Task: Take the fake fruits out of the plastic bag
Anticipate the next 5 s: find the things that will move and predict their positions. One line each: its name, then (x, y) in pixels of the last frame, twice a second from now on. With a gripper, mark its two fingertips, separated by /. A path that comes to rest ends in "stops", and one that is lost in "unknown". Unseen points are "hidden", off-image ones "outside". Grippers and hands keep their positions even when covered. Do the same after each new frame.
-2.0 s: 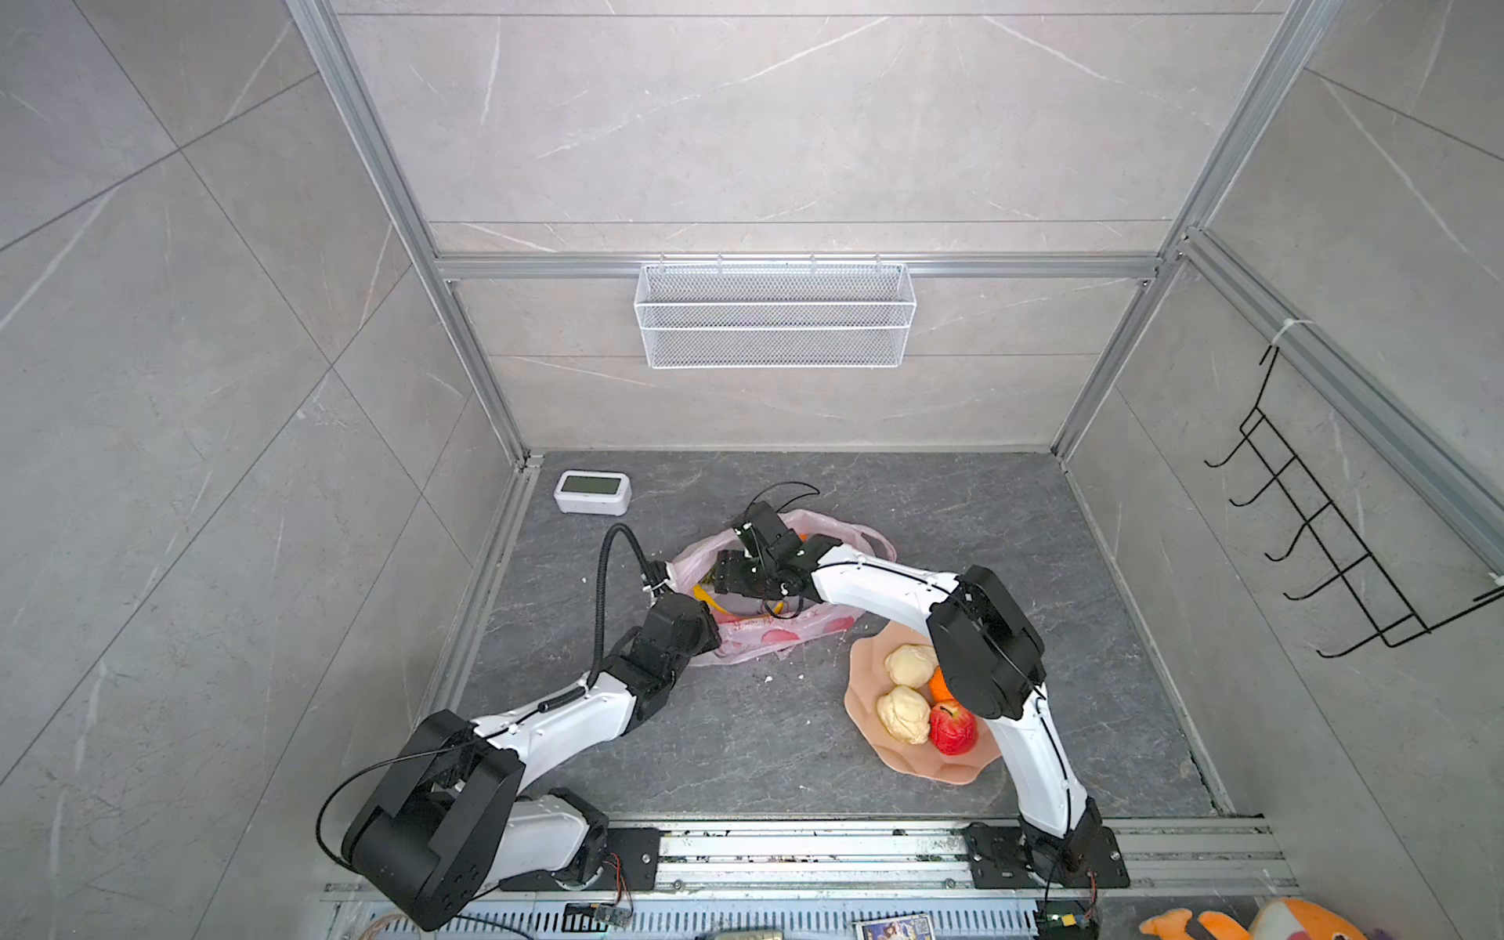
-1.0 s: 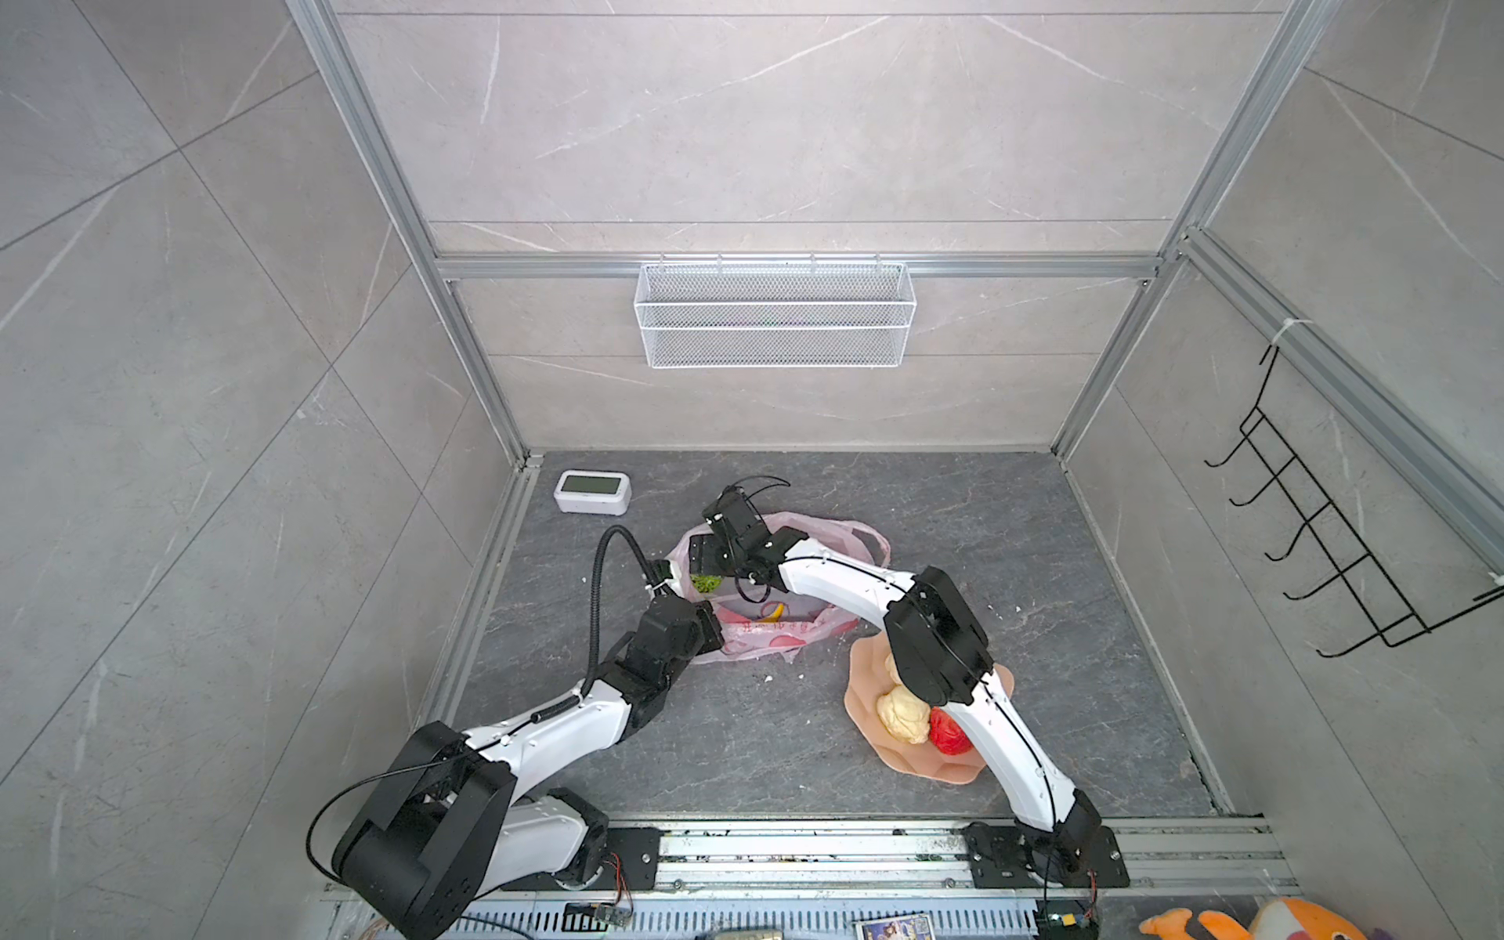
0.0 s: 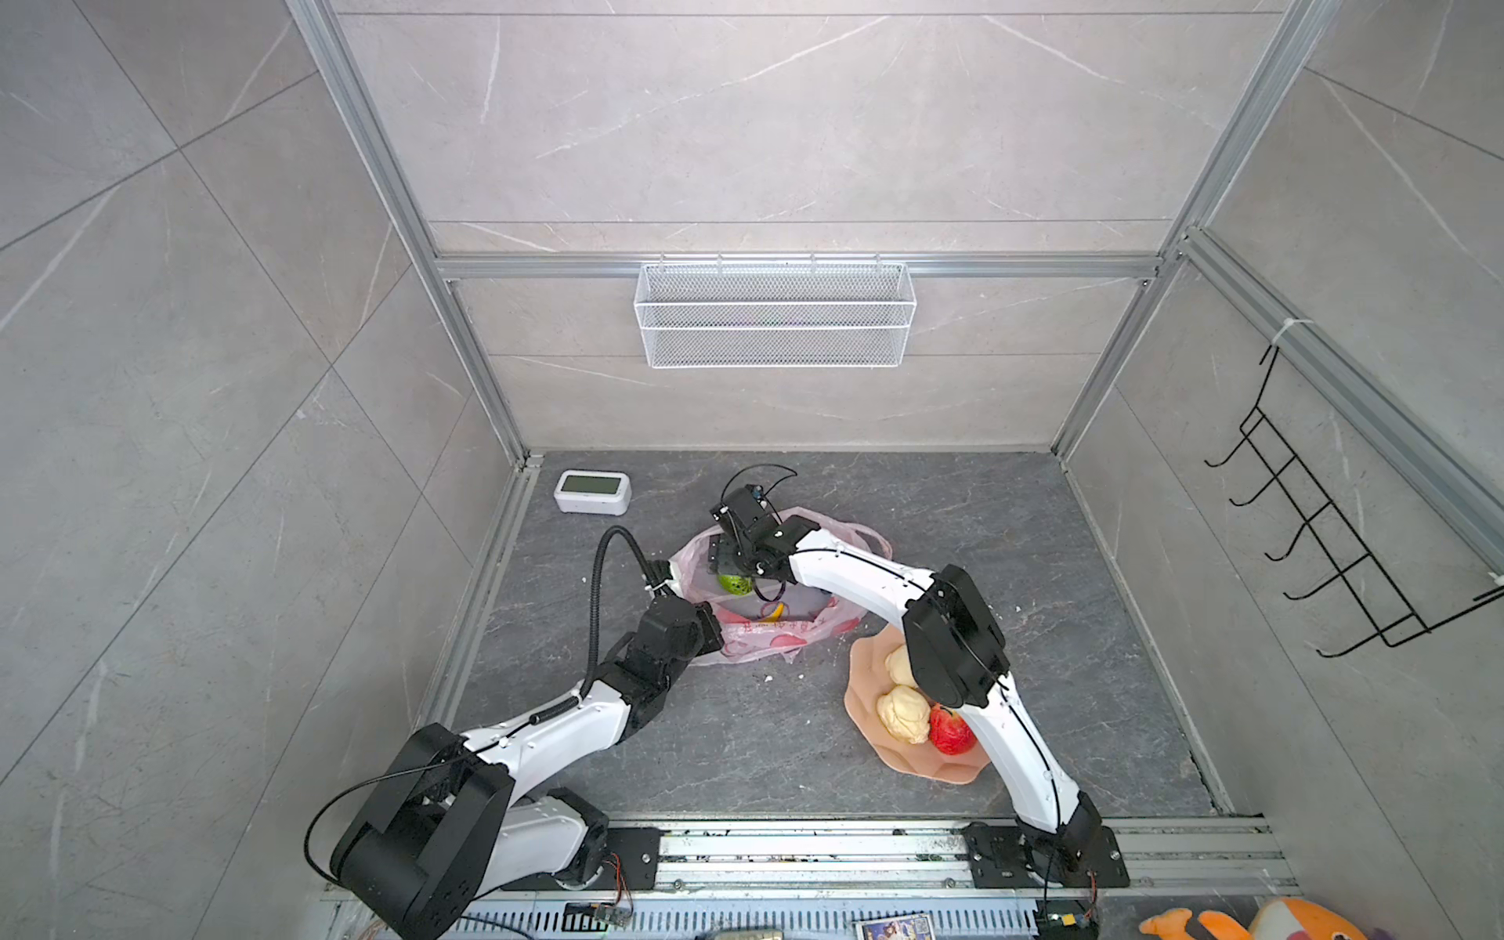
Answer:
round green fruit: (736, 578) (736, 583) (763, 590) (804, 597) (846, 628) (883, 649) (893, 663) (867, 665) (872, 681) (874, 691) (877, 699)
right gripper: (719, 580)/(750, 573) (721, 586)/(750, 577) (753, 599)/(769, 579) (801, 616)/(799, 580) (844, 647)/(846, 611) (880, 668)/(886, 634) (888, 679)/(895, 646) (865, 684)/(865, 649) (869, 698)/(869, 660) (868, 703)/(872, 668) (865, 705)/(875, 673)

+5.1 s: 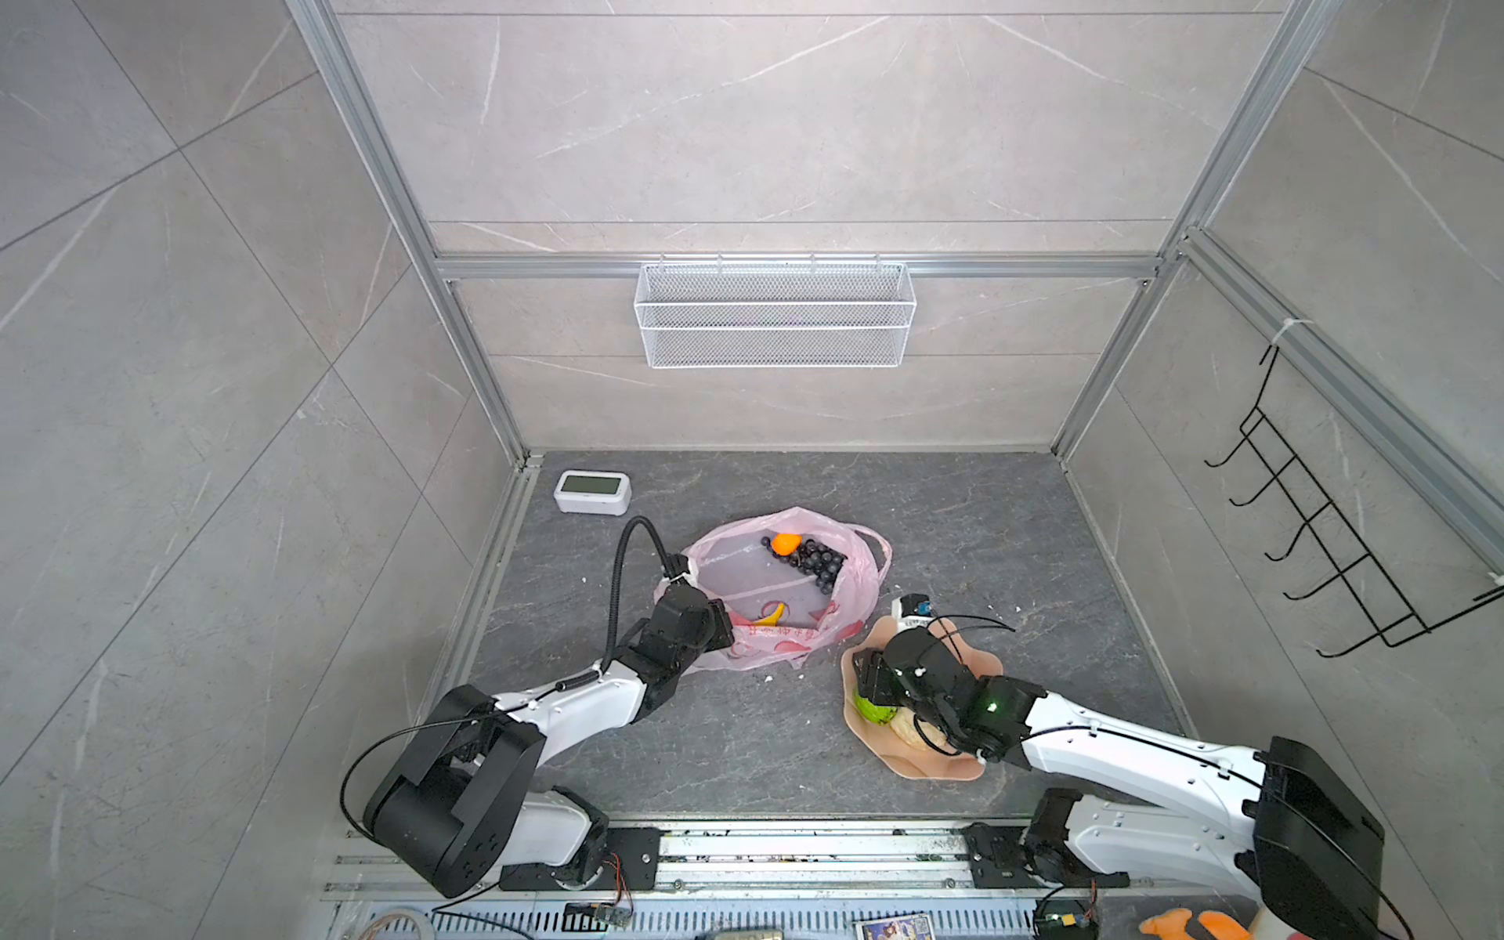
right gripper: (862, 703)/(877, 672) (808, 627)/(808, 595) (778, 576)/(775, 543) (770, 558)/(785, 539) (768, 552)/(790, 538) (771, 555)/(790, 540) (776, 568)/(788, 547) (810, 597)/(819, 575) (863, 640)/(879, 620) (909, 678)/(931, 662) (908, 684)/(935, 670)

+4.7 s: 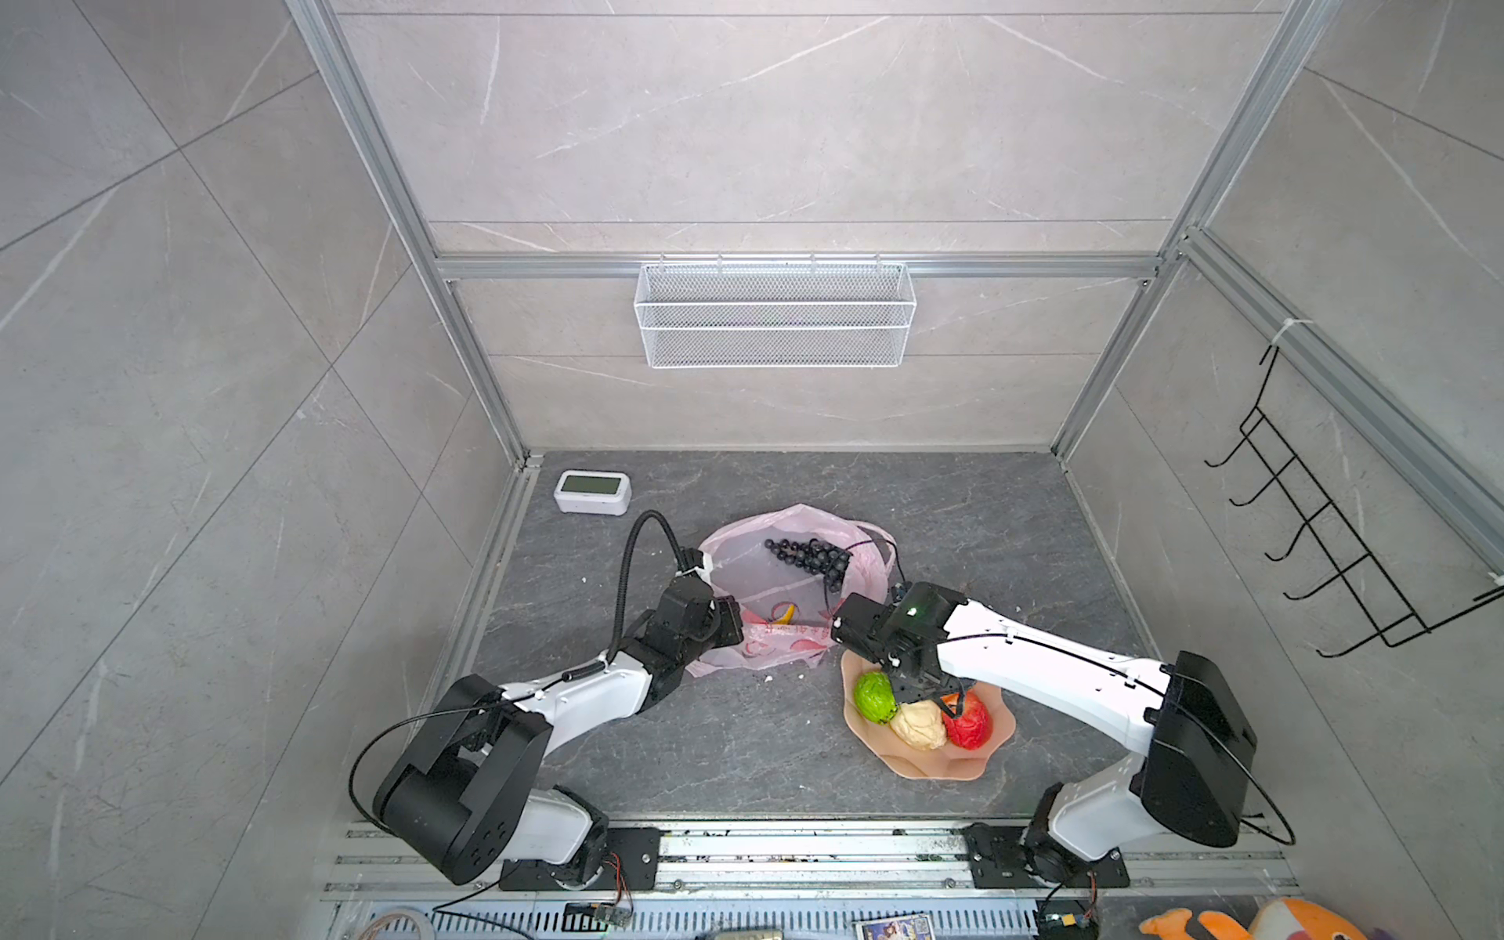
right gripper: (907, 681)/(933, 667) (909, 685)/(937, 671) (909, 690)/(941, 676) (878, 680)/(915, 667) (810, 648)/(840, 641) (772, 635)/(799, 629) (761, 637)/(787, 632) (747, 628)/(759, 613) (736, 625)/(724, 602) (736, 621)/(729, 598) (740, 615)/(743, 594)

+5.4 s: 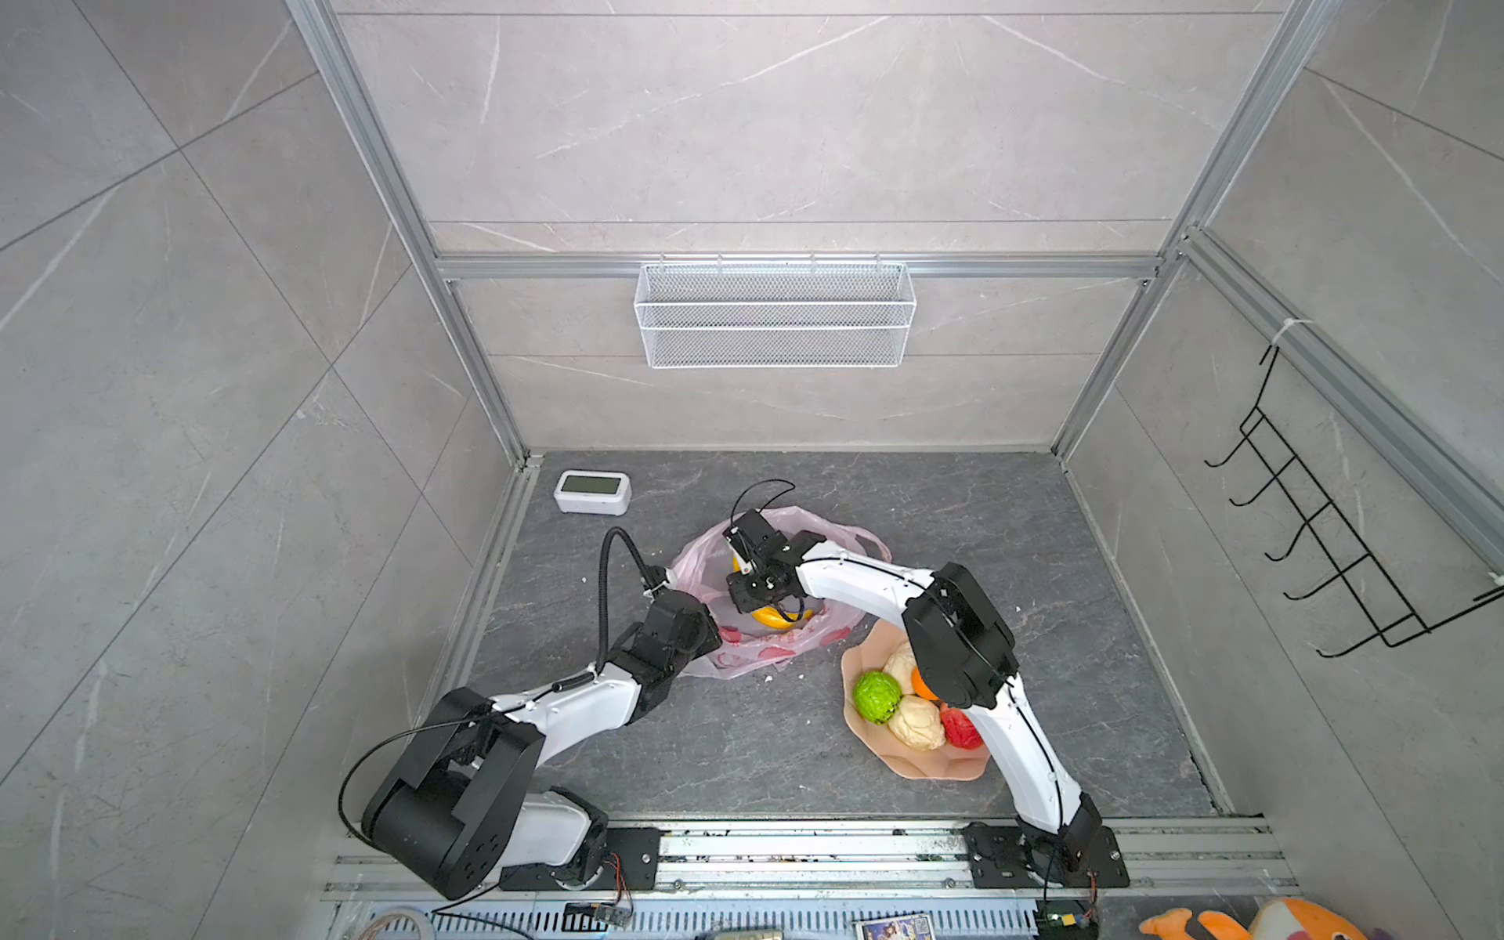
yellow banana: (761, 602) (765, 607) (768, 613) (820, 632) (877, 686) (887, 705) (909, 728) (925, 744) stops
right gripper: (743, 611)/(754, 590) (746, 618)/(760, 597) (750, 625)/(766, 604) (806, 649)/(823, 625) (862, 705)/(881, 681) (884, 725)/(900, 702) (913, 750)/(921, 724) (932, 765)/(936, 737) (929, 766)/(934, 736) (920, 768)/(927, 731) (906, 743)/(909, 706)

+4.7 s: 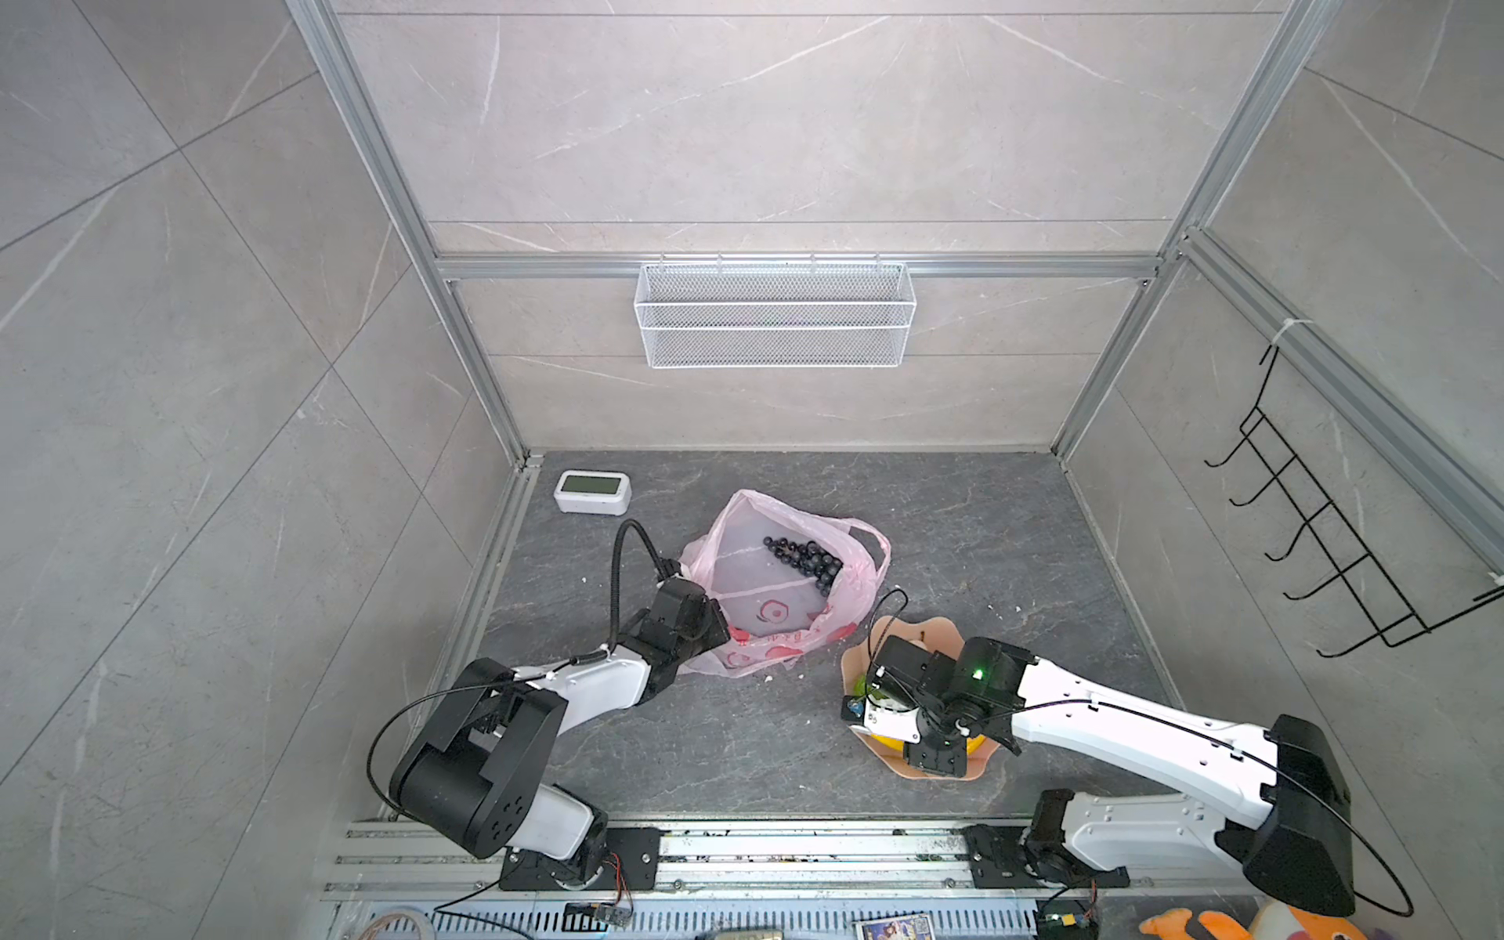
left gripper: (721, 625)/(729, 634) (721, 625)/(729, 634) (721, 625)/(729, 634) (722, 624)/(729, 634) (724, 622)/(731, 632) (726, 620)/(733, 630) (727, 620)/(734, 630) (738, 620)/(745, 630) (776, 621)/(781, 631) stops
right gripper: (919, 768)/(926, 731) (898, 726)/(898, 690) (878, 684)/(869, 648) (844, 648)/(831, 614) (791, 621)/(783, 589) (798, 586)/(791, 556) (824, 592)/(818, 563) (814, 596)/(814, 566) (790, 586)/(789, 558) (801, 590)/(799, 562) (809, 589)/(807, 565)

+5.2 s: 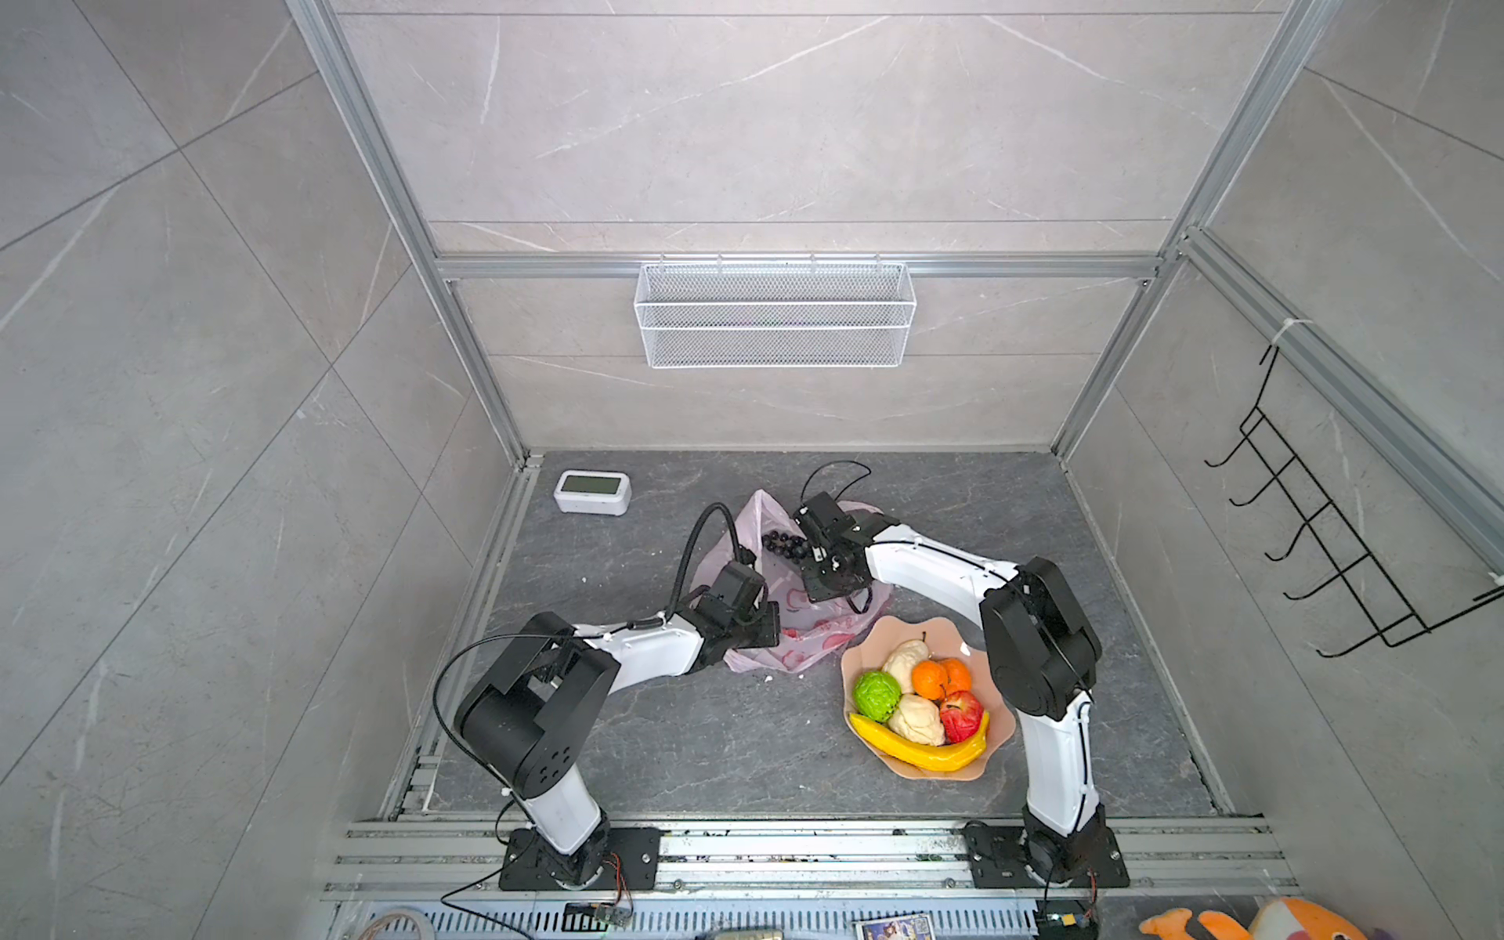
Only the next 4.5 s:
dark grape bunch: (794, 552) (797, 557) (807, 554) (859, 551) (905, 596) (900, 616) (900, 630) (904, 634) stops
right gripper: (811, 587)/(808, 566) (815, 578)/(811, 557) (824, 564)/(819, 543) (885, 569)/(880, 548) (933, 612)/(928, 591) (928, 628)/(924, 607) (931, 638)/(926, 617) (940, 643)/(935, 619) (948, 655)/(941, 622) (951, 664)/(944, 627)

